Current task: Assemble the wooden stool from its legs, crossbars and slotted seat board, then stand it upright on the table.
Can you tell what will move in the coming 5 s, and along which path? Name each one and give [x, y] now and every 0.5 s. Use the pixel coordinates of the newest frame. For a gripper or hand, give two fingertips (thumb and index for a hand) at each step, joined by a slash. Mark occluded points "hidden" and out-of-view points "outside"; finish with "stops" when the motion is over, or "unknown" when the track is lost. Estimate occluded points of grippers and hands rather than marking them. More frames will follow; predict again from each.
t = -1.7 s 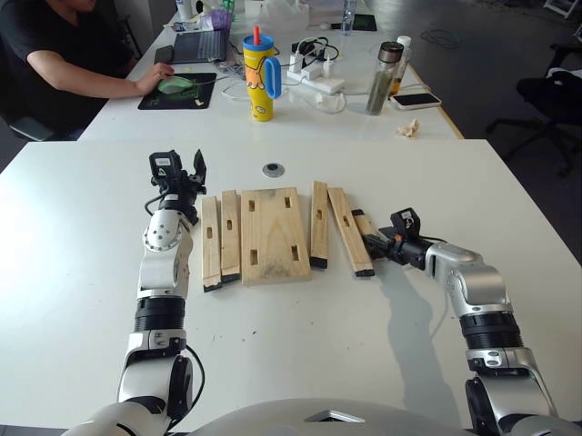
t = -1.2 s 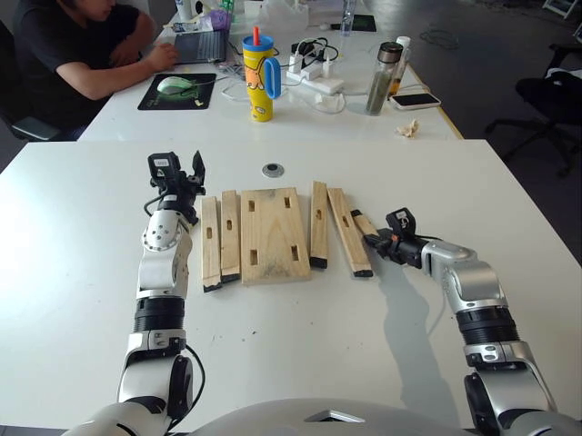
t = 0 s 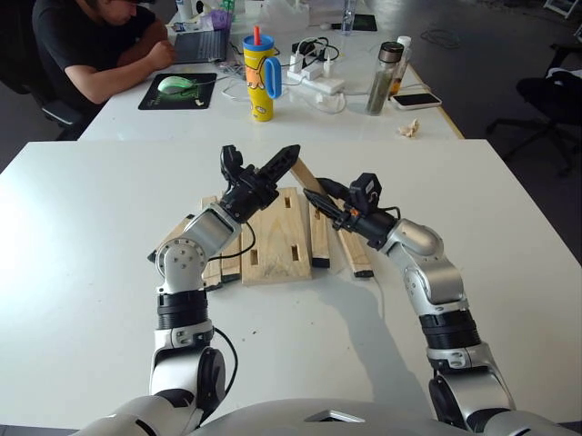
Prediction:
short wooden crossbar: [310, 180] [300, 184] [261, 173] [214, 194] [206, 211] [209, 213] [212, 213] [208, 211] stops
wooden stool leg: [231, 235] [231, 235] [231, 235] [231, 235] [231, 237] [228, 239] [225, 241] [219, 241] [214, 240] stops
wooden stool leg: [212, 243] [212, 243] [212, 243] [212, 243] [212, 243] [210, 244] [207, 244] [200, 244] [195, 245] stops
left gripper: [295, 145]/[300, 146] [279, 151]/[288, 153] [234, 142]/[244, 145] [182, 171]/[193, 173] [176, 191]/[187, 191] [188, 193]/[197, 195] [201, 192]/[209, 195] [199, 206]/[214, 209] [180, 179]/[202, 181] [183, 110]/[194, 111] [183, 106]/[191, 107]
right gripper: [304, 190]/[317, 179] [305, 197]/[318, 186] [323, 209]/[334, 197] [339, 205]/[351, 197] [337, 206]/[350, 198] [333, 211]/[345, 202] [329, 217]/[341, 208] [326, 218]/[338, 209] [325, 217]/[337, 209] [321, 219]/[334, 211] [318, 217]/[332, 211]
human hand on the left: [168, 47]/[176, 53] [169, 48]/[177, 53] [169, 47]/[177, 53] [169, 47]/[177, 53] [169, 47]/[177, 53] [168, 49]/[177, 54] [168, 51]/[176, 56] [169, 50]/[177, 56] [150, 40]/[156, 44] [130, 36]/[135, 36] [134, 40]/[141, 40]
human hand on the right: [125, 55]/[119, 64] [127, 31]/[117, 40] [125, 29]/[114, 38] [125, 29]/[113, 40] [124, 29]/[111, 41] [123, 38]/[112, 50] [121, 50]/[113, 61] [123, 52]/[116, 62] [140, 39]/[133, 44] stops

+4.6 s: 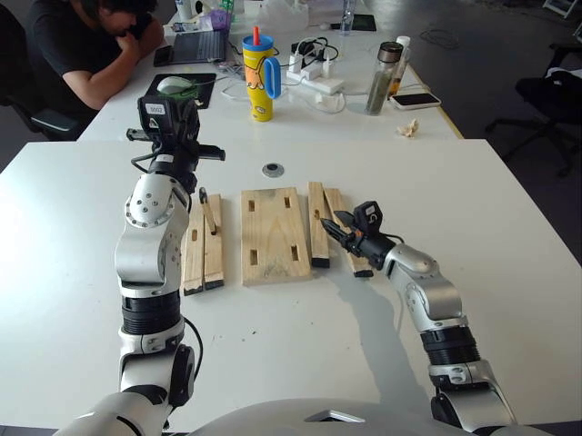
short wooden crossbar: [208, 211] [208, 211] [210, 210] [208, 209] [206, 209] [204, 208] [204, 206] [206, 206] [205, 203] [203, 193] [260, 114]
wooden stool leg: [214, 241] [214, 241] [215, 239] [214, 238] [212, 237] [212, 235] [213, 234] [214, 234] [213, 232] [211, 223] [287, 155]
wooden stool leg: [195, 245] [195, 245] [196, 245] [195, 245] [194, 245] [194, 245] [194, 245] [193, 245] [188, 245] [185, 245] [183, 245]
left gripper: [185, 96]/[193, 97] [182, 109]/[190, 110] [186, 145]/[193, 145] [181, 121]/[188, 122] [182, 123]/[189, 123] [184, 132]/[190, 131] [178, 134]/[191, 133] [181, 184]/[207, 184] [193, 193]/[211, 193] [194, 179]/[204, 183] [251, 98]/[260, 101]
right gripper: [320, 219]/[334, 212] [317, 217]/[331, 211] [314, 218]/[328, 211] [314, 218]/[328, 211] [314, 219]/[328, 211] [313, 220]/[326, 213] [314, 220]/[327, 213] [313, 220]/[326, 212] [309, 219]/[322, 211] [311, 217]/[325, 210] [335, 165]/[334, 159]
human hand on the left: [126, 35]/[132, 35] [136, 41]/[144, 42] [150, 40]/[158, 41] [137, 35]/[143, 34] [136, 34]/[142, 33] [152, 39]/[160, 42] [158, 42]/[167, 47] [146, 42]/[154, 43] [130, 43]/[137, 44] [138, 37]/[145, 38] [149, 40]/[157, 43]
human hand on the right: [139, 43]/[133, 46] [144, 36]/[137, 40] [149, 39]/[143, 42] [144, 36]/[138, 35] [144, 33]/[139, 33] [144, 38]/[137, 44] [140, 44]/[131, 51] [146, 38]/[139, 43] [141, 41]/[133, 45] [146, 33]/[139, 36] [132, 31]/[119, 34]

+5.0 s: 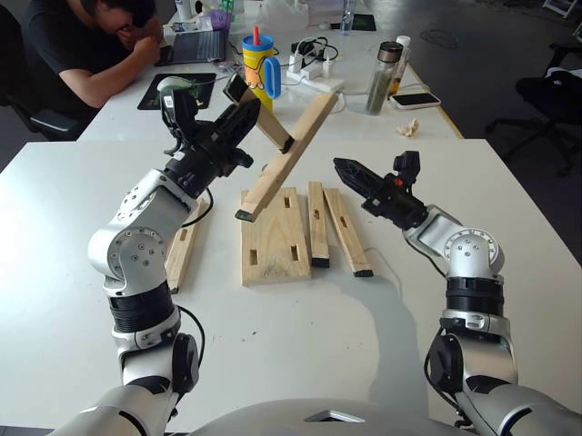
short wooden crossbar: [260, 114] [282, 115] [288, 127] [286, 128] [298, 143] [300, 165] [285, 186] [274, 206] [265, 226] [272, 223] [268, 215]
wooden stool leg: [287, 155] [317, 165] [328, 175] [328, 173] [343, 177] [349, 179] [332, 191] [321, 204] [311, 216] [318, 213] [312, 203]
white paper tissue: hidden hidden hidden hidden hidden hidden hidden hidden [219, 12] [193, 23] [125, 31]
left gripper: [251, 98]/[260, 101] [272, 95]/[281, 97] [276, 104]/[286, 107] [274, 101]/[283, 103] [256, 137]/[267, 144] [274, 243]/[288, 266] [282, 248]/[287, 277] [275, 257]/[277, 286] [275, 257]/[282, 284] [282, 252]/[291, 277] [277, 246]/[288, 268]
right gripper: [335, 165]/[334, 159] [345, 154]/[362, 134] [350, 139]/[370, 129] [351, 138]/[364, 131] [362, 145]/[369, 139] [361, 154]/[361, 146] [338, 173]/[338, 159] [323, 192]/[324, 173] [310, 215]/[320, 186] [320, 226]/[321, 202] [334, 228]/[344, 207]
human hand on the left: [149, 40]/[157, 43] [156, 43]/[166, 47] [159, 44]/[168, 49] [162, 43]/[171, 49] [163, 43]/[172, 49] [165, 43]/[173, 49] [164, 44]/[172, 50] [163, 46]/[171, 53] [170, 55]/[179, 61] [167, 54]/[174, 58] [131, 45]/[137, 43]
human hand on the right: [132, 31]/[119, 34] [132, 47]/[121, 56] [133, 48]/[122, 57] [133, 48]/[122, 57] [153, 37]/[149, 43] [202, 14]/[212, 12] [205, 18]/[215, 16] [205, 21]/[215, 18] [202, 13]/[210, 5] [179, 17]/[189, 8] [122, 23]/[130, 15]

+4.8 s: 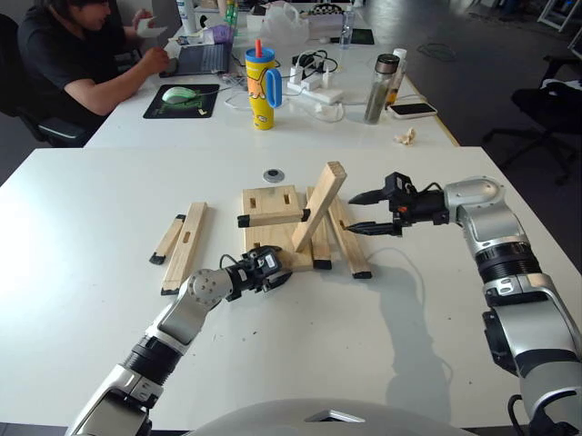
short wooden crossbar: [274, 218] [258, 210] [261, 210] [266, 210] [278, 209] [285, 208] [280, 209] [276, 209] stops
wooden stool leg: [319, 207] [301, 197] [304, 198] [309, 198] [320, 196] [326, 193] [324, 193] stops
wooden stool leg: [320, 227] [315, 227] [317, 228] [320, 228] [331, 217] [367, 162] [407, 91] [415, 59] [352, 130] [315, 197] [315, 216]
slotted wooden seat board: [276, 229] [262, 223] [264, 224] [268, 224] [275, 223] stops
white paper tissue: [152, 32] [85, 30] [95, 33] [104, 36] [111, 40] [112, 34] [106, 24] [108, 20] hidden [128, 24] hidden
left gripper: [283, 249]/[293, 272] [269, 242]/[281, 263] [273, 243]/[285, 263] [279, 244]/[290, 263] [288, 242]/[299, 261] [294, 240]/[305, 260] [290, 234]/[300, 258] [301, 220]/[316, 251] [293, 177]/[318, 203] [274, 157]/[303, 174] [271, 169]/[296, 183]
right gripper: [345, 228]/[348, 202] [317, 227]/[336, 215] [312, 236]/[333, 227] [310, 242]/[330, 236] [322, 231]/[340, 226] [359, 184]/[380, 181] [395, 112]/[418, 112] [405, 83]/[428, 80] [367, 178]/[379, 160] [346, 251]/[349, 223] [352, 261]/[349, 234]
human hand on the left: [159, 50]/[165, 51] [88, 36]/[95, 32] [95, 34]/[103, 31] [103, 35]/[112, 31] [111, 42]/[121, 35] [108, 37]/[118, 32] [102, 27]/[111, 23] [105, 25]/[114, 20] [142, 37]/[151, 39] [143, 35]/[151, 33] [128, 27]/[135, 21]
human hand on the right: [139, 21]/[150, 14] [96, 25]/[100, 17] [105, 30]/[109, 23] [115, 36]/[117, 29] [122, 39]/[124, 33] [120, 36]/[123, 29] [116, 28]/[116, 21] [118, 27]/[118, 20] [123, 43]/[118, 45] [135, 37]/[132, 36] [143, 27]/[142, 21]

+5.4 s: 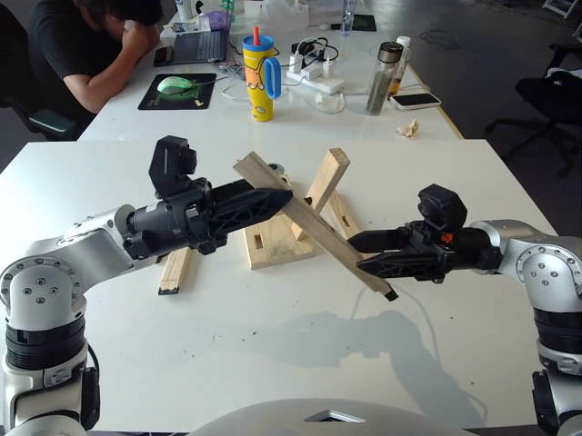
short wooden crossbar: [276, 209] [276, 209] [279, 205] [286, 201] [286, 201] [286, 201] [287, 201] [288, 201] [293, 200] [297, 200] [301, 200]
wooden stool leg: [321, 193] [321, 193] [323, 189] [327, 183] [327, 183] [329, 184] [330, 184] [331, 184] [335, 185] [339, 186] [342, 186]
wooden stool leg: [315, 225] [215, 240] [157, 183] [188, 181] [233, 201] [236, 202] [239, 204] [243, 205] [250, 204] [257, 203] [262, 201]
slotted wooden seat board: [275, 220] [275, 220] [276, 218] [276, 215] [276, 215] [277, 216] [278, 216] [279, 216] [285, 216] [290, 217] [294, 217]
left gripper: [273, 181]/[293, 194] [189, 208]/[201, 218] [130, 155]/[144, 163] [163, 157]/[176, 164] [214, 175]/[227, 186] [219, 177]/[232, 192] [224, 178]/[238, 197] [229, 180]/[243, 203] [240, 179]/[251, 200] [250, 177]/[260, 197] [258, 176]/[266, 194]
right gripper: [356, 264]/[347, 241] [309, 282]/[313, 266] [289, 267]/[302, 255] [287, 258]/[298, 245] [282, 251]/[292, 242] [279, 252]/[289, 242] [276, 253]/[286, 242] [273, 253]/[284, 243] [275, 217]/[284, 210] [277, 181]/[284, 177] [279, 159]/[285, 157]
human hand on the left: [127, 26]/[135, 21] [131, 32]/[137, 29] [128, 35]/[136, 31] [126, 36]/[134, 33] [137, 36]/[145, 33] [148, 39]/[155, 38] [159, 42]/[166, 43] [169, 45]/[177, 48] [171, 48]/[179, 51] [173, 52]/[181, 54] [174, 54]/[182, 56]
human hand on the right: [144, 28]/[142, 22] [145, 26]/[145, 19] [144, 29]/[146, 21] [144, 29]/[146, 22] [145, 27]/[147, 20] [147, 33]/[150, 27] [149, 38]/[153, 34] [151, 44]/[156, 41] [156, 47]/[162, 44] [161, 49]/[167, 47] [165, 51]/[171, 50]

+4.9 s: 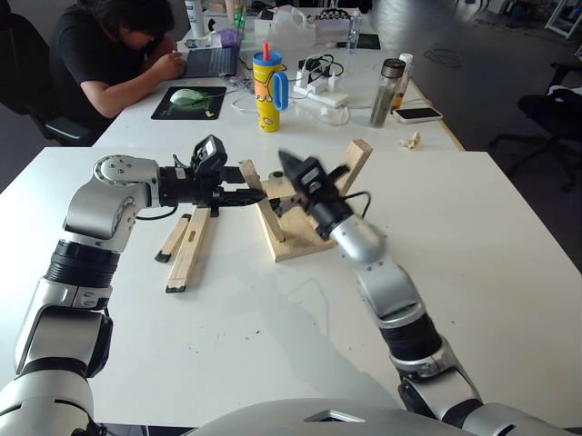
short wooden crossbar: [301, 200] [300, 199] [298, 198] [296, 198] [295, 197] [295, 198] [295, 200] [293, 199] [292, 199] [287, 199] [280, 199]
wooden stool leg: [342, 186] [341, 186] [339, 186] [337, 186] [335, 186] [335, 187] [336, 188] [334, 188] [333, 187] [329, 187] [324, 186]
wooden stool leg: [263, 202] [261, 200] [259, 199] [256, 197] [255, 196] [255, 198] [255, 199] [253, 199] [252, 199] [246, 198] [238, 197]
slotted wooden seat board: [295, 217] [293, 216] [292, 216] [290, 215] [288, 215] [288, 216] [288, 216] [286, 216] [285, 215] [282, 214] [278, 213]
left gripper: [258, 176]/[266, 194] [256, 174]/[264, 193] [253, 173]/[262, 192] [251, 171]/[260, 192] [250, 164]/[260, 186] [253, 137]/[262, 150] [256, 110]/[264, 114] [164, 10]/[174, 10] [148, 62]/[155, 60] [151, 110]/[157, 107] [163, 153]/[169, 150]
right gripper: [278, 153]/[285, 151] [282, 186]/[288, 184] [287, 220]/[292, 218] [290, 239]/[295, 236] [291, 235]/[296, 233] [291, 236]/[296, 233] [290, 236]/[296, 233] [286, 235]/[292, 232] [281, 233]/[286, 230] [326, 202]/[331, 200] [388, 165]/[393, 163]
human hand on the left: [175, 54]/[183, 56] [171, 54]/[179, 56] [168, 53]/[176, 55] [165, 53]/[173, 55] [164, 54]/[171, 57] [165, 56]/[173, 58] [167, 59]/[174, 60] outside [158, 56]/[166, 58] [158, 52]/[165, 54] [157, 47]/[164, 49]
human hand on the right: [166, 52]/[171, 50] [163, 50]/[169, 49] [160, 49]/[167, 49] [157, 49]/[164, 49] [155, 50]/[162, 50] [156, 52]/[163, 52] [157, 54]/[164, 54] outside [147, 53]/[155, 52] [145, 49]/[153, 48] [143, 45]/[150, 43]

